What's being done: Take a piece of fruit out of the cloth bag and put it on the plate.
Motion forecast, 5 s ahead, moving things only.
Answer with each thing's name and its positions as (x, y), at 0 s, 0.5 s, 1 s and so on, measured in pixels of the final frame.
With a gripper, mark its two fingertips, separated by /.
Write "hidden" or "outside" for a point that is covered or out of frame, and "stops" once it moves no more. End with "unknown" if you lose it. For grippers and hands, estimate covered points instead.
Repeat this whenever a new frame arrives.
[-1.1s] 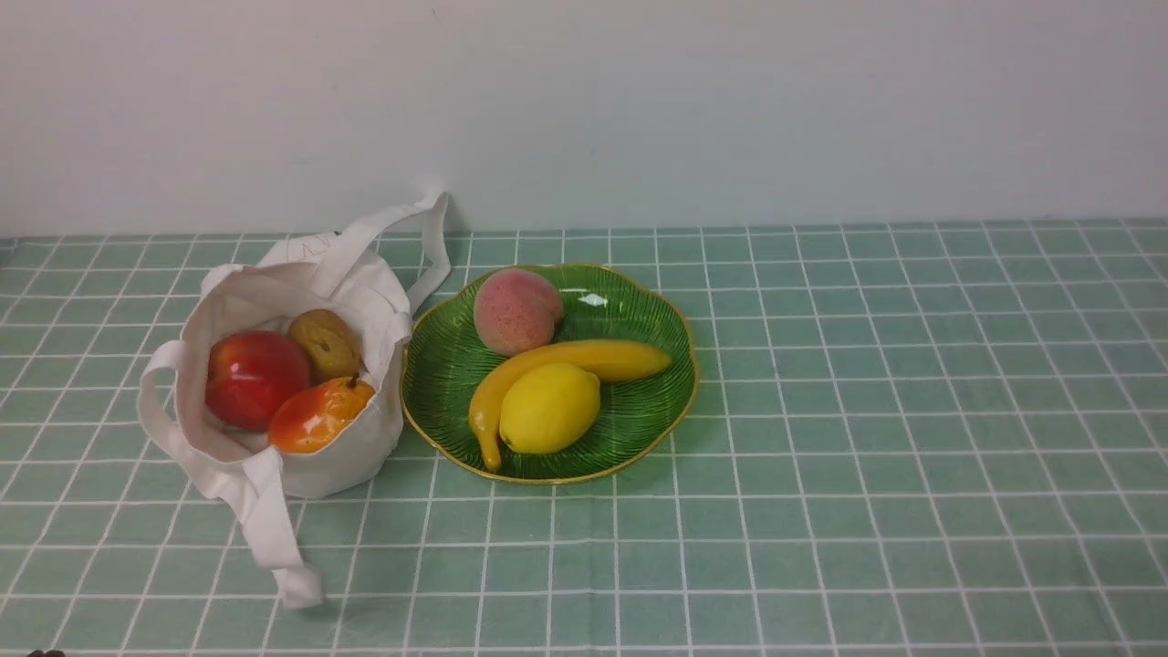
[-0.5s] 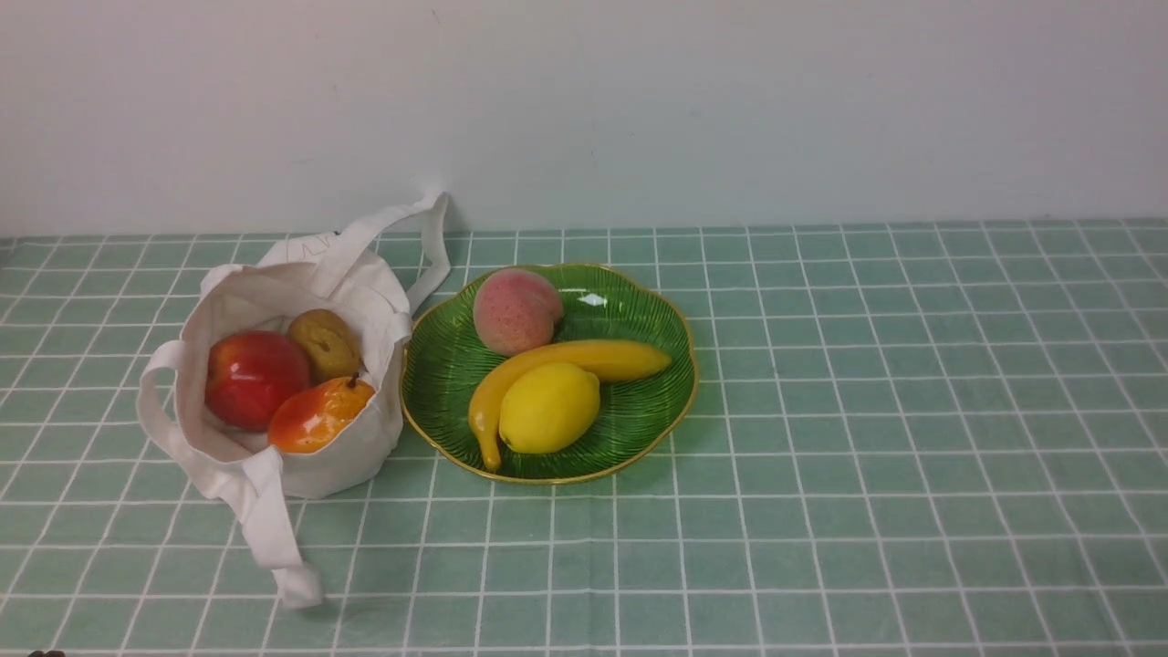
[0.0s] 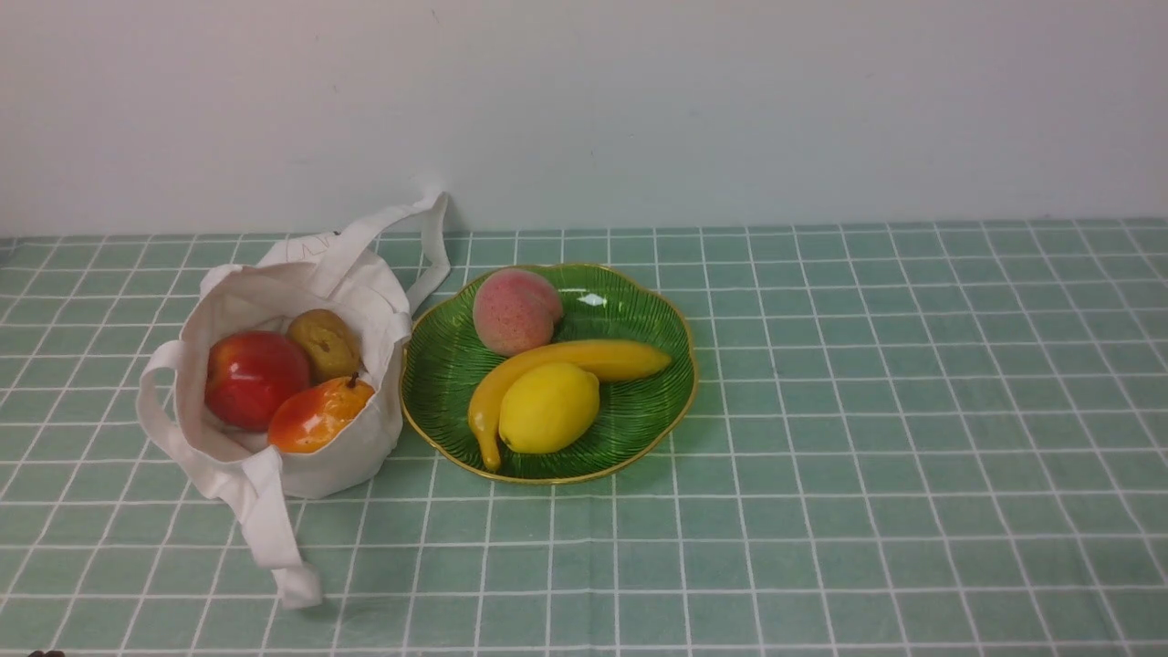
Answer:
orange-red pear: (319, 416) (319, 416) (319, 416) (319, 416) (319, 417) (317, 418) (312, 421) (313, 409) (399, 370) (473, 338) (462, 356)
pink peach: (516, 310) (516, 310) (516, 310) (516, 310) (516, 310) (516, 310) (516, 310) (517, 309) (520, 301) (524, 297) (540, 314)
robot's left gripper: outside outside outside (219, 279)/(219, 279) (318, 368)/(319, 369) (299, 361)/(355, 385) (306, 393)/(360, 421) (280, 344)/(338, 367) (439, 195)/(493, 217) (452, 292)/(507, 315) (430, 225)/(499, 243)

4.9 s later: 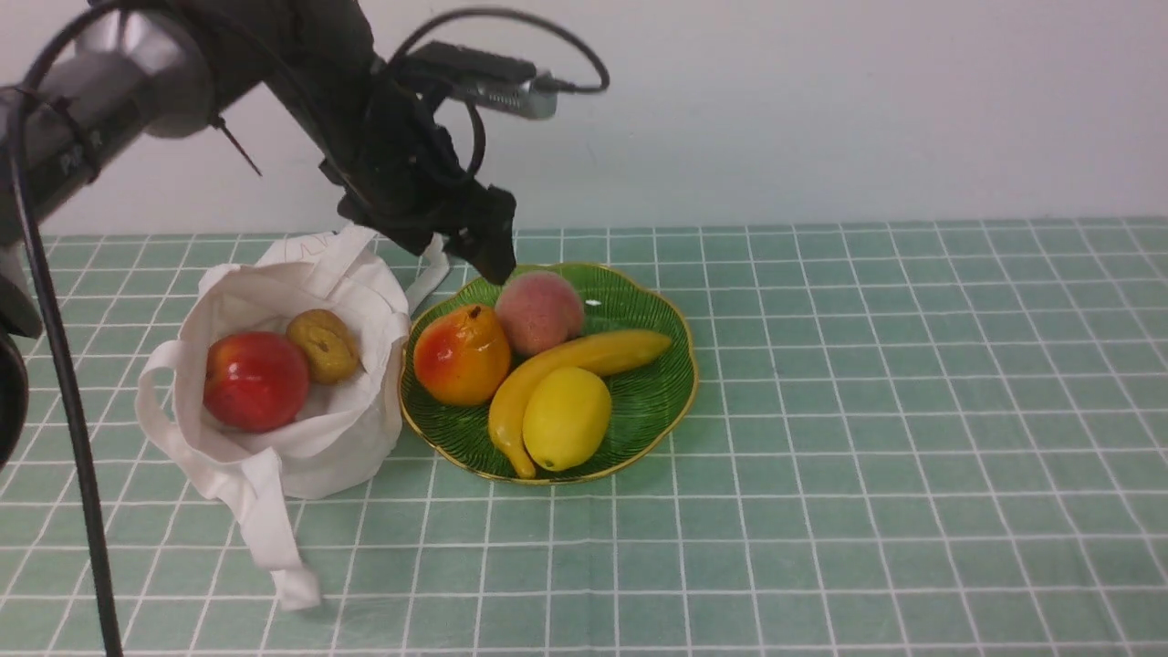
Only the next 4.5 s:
robot's left gripper: (431, 247)/(503, 273) (333, 120)/(333, 120) (108, 268)/(108, 268) outside outside outside stops

